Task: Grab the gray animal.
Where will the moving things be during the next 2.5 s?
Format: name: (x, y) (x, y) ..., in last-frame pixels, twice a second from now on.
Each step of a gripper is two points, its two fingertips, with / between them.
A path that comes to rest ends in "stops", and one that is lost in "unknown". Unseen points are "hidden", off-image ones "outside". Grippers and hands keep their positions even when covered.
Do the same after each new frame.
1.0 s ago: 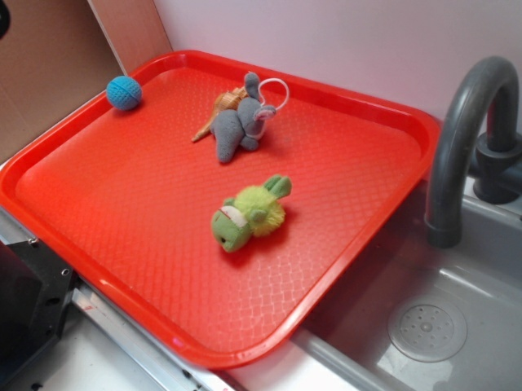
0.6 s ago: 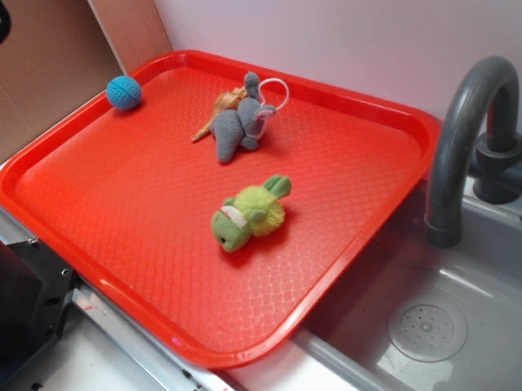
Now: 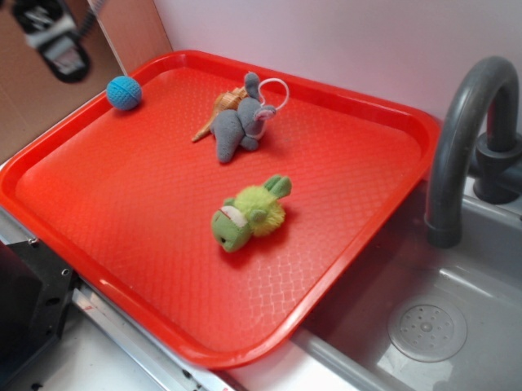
gray plush bunny: (240, 124) (240, 124) (240, 124) (243, 125) (234, 103) (204, 48)
robot's right gripper: (65, 35)/(82, 66) (143, 54)/(167, 87) (217, 85)/(242, 120) (246, 106)/(267, 140) (251, 116)/(265, 140) (206, 55)/(235, 71)

